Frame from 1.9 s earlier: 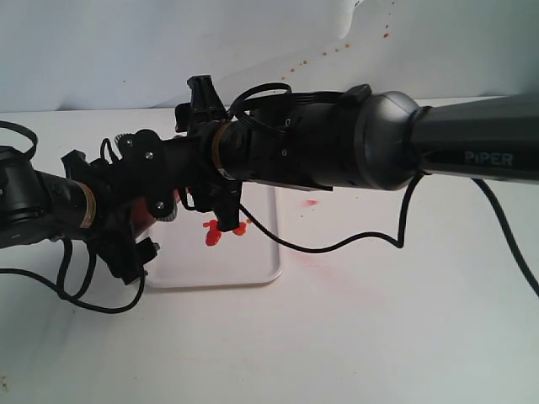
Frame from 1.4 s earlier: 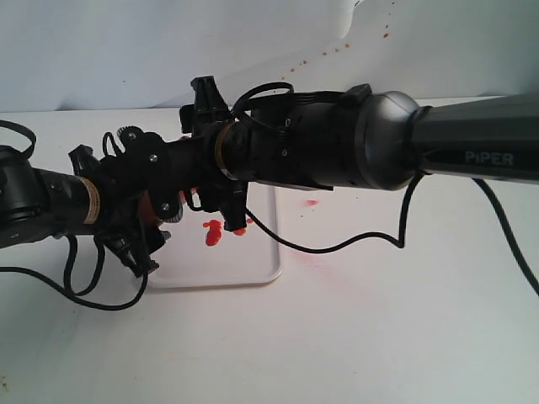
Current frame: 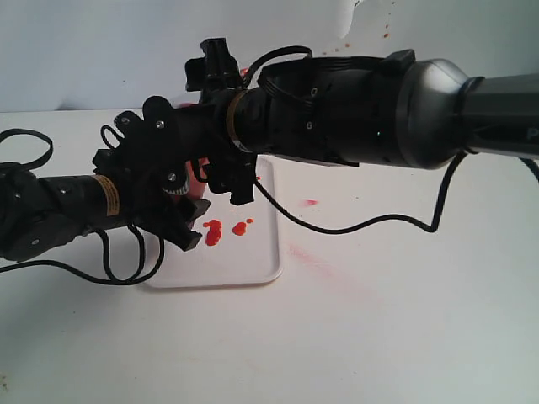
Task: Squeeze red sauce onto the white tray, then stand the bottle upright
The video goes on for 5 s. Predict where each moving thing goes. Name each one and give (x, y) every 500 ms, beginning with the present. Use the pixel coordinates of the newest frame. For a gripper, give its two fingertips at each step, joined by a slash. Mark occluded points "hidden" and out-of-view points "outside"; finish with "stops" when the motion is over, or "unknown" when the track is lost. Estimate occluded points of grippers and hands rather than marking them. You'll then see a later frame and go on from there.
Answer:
red sauce squeeze bottle: (190, 150) (179, 137) (168, 125) (205, 136) (253, 154) (302, 172) (349, 183) (345, 200) (350, 207) (355, 212) (357, 217)
robot's left gripper: (179, 180)/(211, 210) (179, 157)/(212, 185) (181, 142)/(216, 165) (203, 134)/(232, 155) (252, 160)/(272, 183) (315, 181)/(331, 214) (353, 193)/(372, 228) (349, 209)/(368, 243) (358, 206)/(375, 243) (361, 217)/(374, 259) (361, 217)/(374, 259)
robot's right gripper: (204, 160)/(190, 87) (151, 75)/outside outside (297, 42)/(359, 7) (339, 96)/(375, 89) (428, 127)/(458, 126) (425, 133)/(447, 132) (386, 176)/(456, 154) (346, 211)/(422, 180) (318, 211)/(377, 181) (325, 209)/(370, 186)

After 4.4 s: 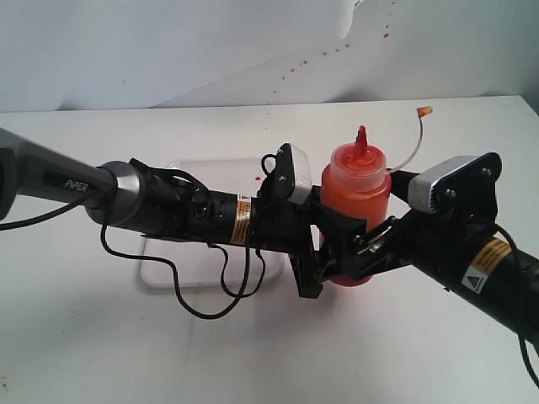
red sauce squeeze bottle: (355, 212) (355, 213) (366, 232) (377, 250) (383, 256) (388, 259) (392, 262) stops
robot's left gripper: (361, 217)/(374, 259) (361, 217)/(374, 259) (361, 207)/(378, 273) (268, 133)/(284, 183) (190, 135)/(202, 164) (190, 129)/(203, 157) (190, 128)/(203, 157) (188, 106)/(202, 133) (243, 65)/(249, 77) outside outside
robot's right gripper: (313, 212)/(381, 178) (325, 209)/(370, 186) (338, 210)/(385, 193) (348, 251)/(393, 224) (344, 255)/(398, 223) (344, 240)/(416, 204) (391, 116)/(489, 73) outside outside stops

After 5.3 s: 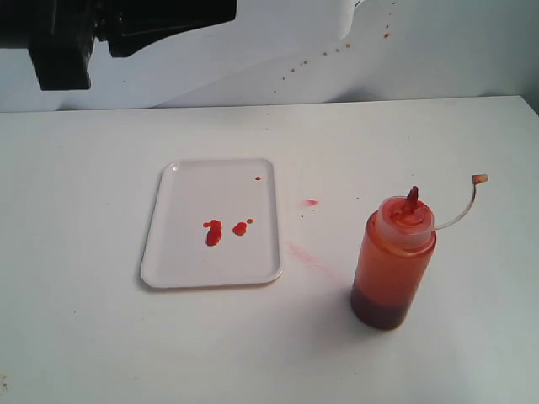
robot's left gripper: (232, 1)/(232, 1) outside outside outside outside outside stops

